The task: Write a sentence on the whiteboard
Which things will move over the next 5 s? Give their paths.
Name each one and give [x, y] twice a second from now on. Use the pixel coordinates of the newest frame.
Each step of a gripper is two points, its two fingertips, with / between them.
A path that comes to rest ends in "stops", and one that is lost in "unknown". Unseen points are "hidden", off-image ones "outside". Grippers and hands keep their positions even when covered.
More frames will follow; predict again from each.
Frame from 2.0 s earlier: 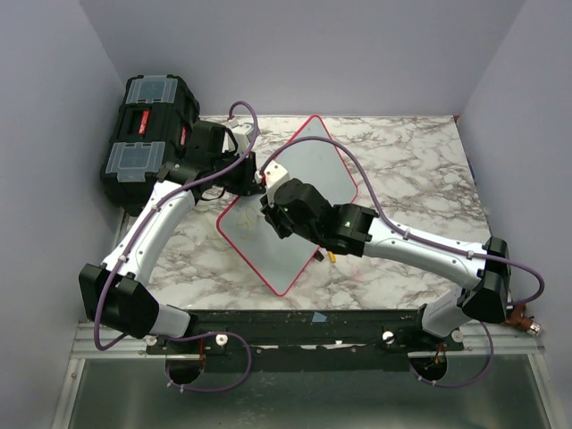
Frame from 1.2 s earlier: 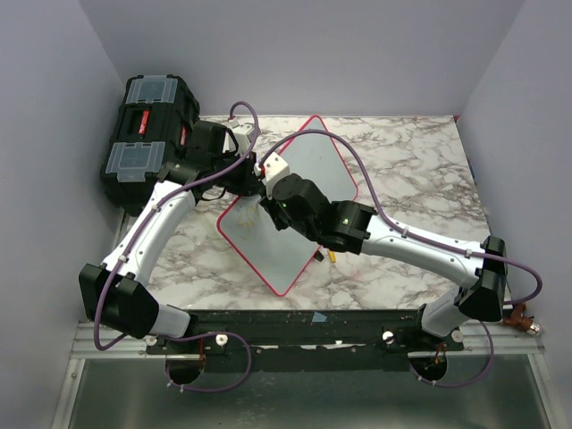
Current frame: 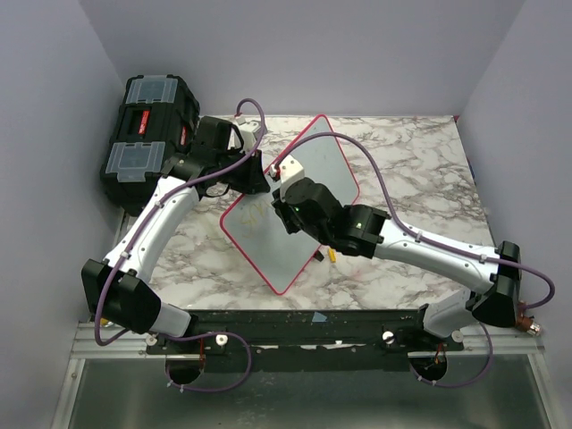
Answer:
white marker with yellow ink: [282, 210] [300, 200] [301, 198] [295, 198] [291, 193] [290, 190] [292, 194] [294, 200] [292, 190] [287, 181] [286, 182]
robot's right gripper: [278, 208]/[280, 207] [296, 197]/[299, 196] [300, 195]/[302, 194] [293, 195]/[294, 194] [288, 188]/[290, 187] [288, 187]/[290, 186] [288, 192]/[290, 191] [291, 197]/[293, 197] [291, 187]/[292, 187] [285, 177]/[287, 176] [282, 179]/[284, 178]

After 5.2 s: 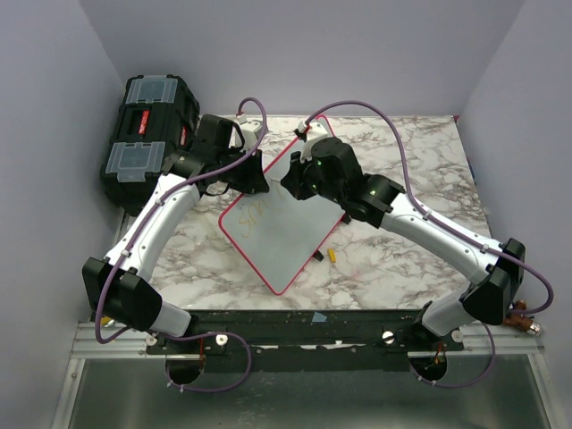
white marker with yellow ink: [286, 183] [295, 186] [299, 183] [295, 174] [294, 174] [296, 182] [298, 189] [299, 191] [304, 190] [305, 180] [317, 171]
robot's right gripper: [284, 181]/[286, 180] [292, 186]/[293, 185] [297, 179]/[300, 179] [293, 169]/[295, 169] [291, 170]/[293, 169] [293, 180]/[295, 179] [296, 188]/[298, 187] [298, 188]/[300, 187] [302, 185]/[304, 184] [302, 176]/[305, 175] [315, 169]/[317, 169]

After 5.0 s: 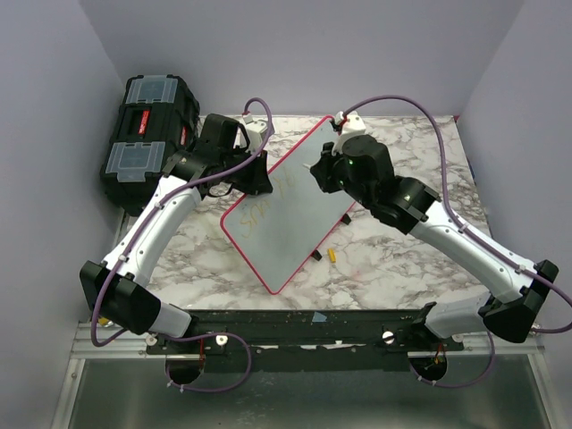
white marker with yellow ink: [316, 171] [319, 177] [319, 178] [317, 179] [314, 178] [308, 183] [307, 183] [310, 176] [308, 174] [305, 178] [306, 183]
robot's right gripper: [314, 168]/[316, 167] [317, 174]/[319, 174] [317, 175]/[319, 174] [315, 176]/[317, 176] [312, 175]/[314, 174] [306, 179]/[308, 179] [305, 181]/[307, 180] [308, 172]/[310, 172] [303, 172]/[305, 172] [300, 176]/[302, 175] [302, 183]/[303, 182]

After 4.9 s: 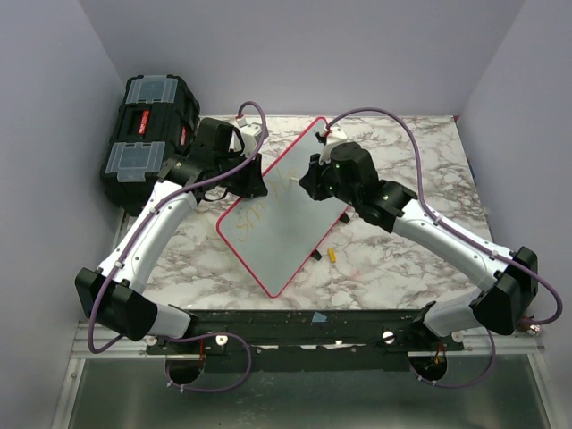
white marker with yellow ink: [305, 183] [313, 182] [326, 170] [325, 187] [315, 209] [303, 224] [291, 234] [280, 238] [274, 236] stops
robot's right gripper: [301, 181]/[303, 181] [308, 183]/[310, 183] [323, 165]/[326, 164] [324, 184]/[326, 183] [312, 211]/[313, 210] [303, 220]/[305, 219] [288, 233]/[290, 232] [277, 239]/[279, 237] [270, 231]/[272, 230] [269, 233]/[270, 231] [266, 238]/[267, 236]

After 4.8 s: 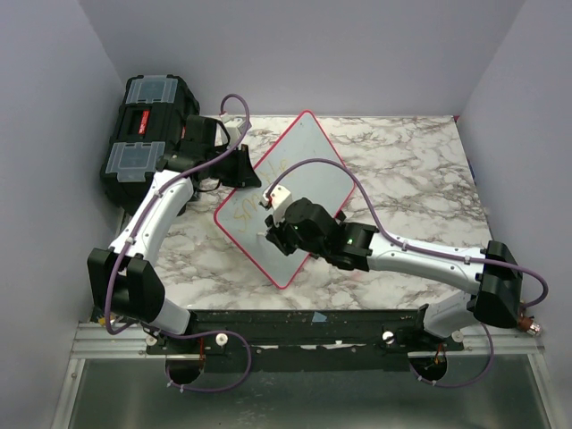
white marker with yellow ink: [271, 237] [271, 239] [273, 238] [275, 238] [276, 242] [272, 241] [273, 236] [277, 232] [276, 231] [278, 225] [280, 221]
robot's right gripper: [267, 235]/[269, 234] [267, 237]/[268, 235] [272, 232]/[274, 231] [274, 236]/[275, 235] [272, 244]/[274, 242] [264, 238]/[265, 236] [276, 224]/[278, 223] [275, 231]/[276, 230] [274, 228]/[276, 227] [277, 222]/[279, 221] [279, 218]/[281, 217]

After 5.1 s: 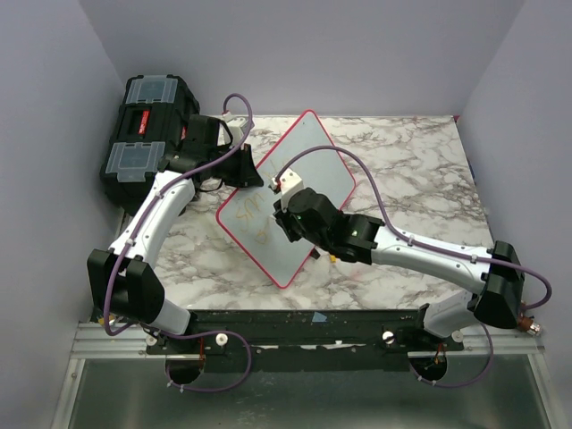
white marker with yellow ink: [281, 221] [275, 221] [277, 223] [282, 229] [282, 230] [283, 227] [285, 220] [291, 210] stops
robot's right gripper: [279, 218]/[281, 216] [272, 218]/[274, 217] [272, 218]/[273, 217] [279, 228]/[280, 227] [282, 230]/[283, 229] [286, 226]/[288, 225] [284, 221]/[286, 220] [287, 206]/[289, 204] [289, 205]/[291, 204] [286, 209]/[288, 208] [285, 211]/[286, 210]

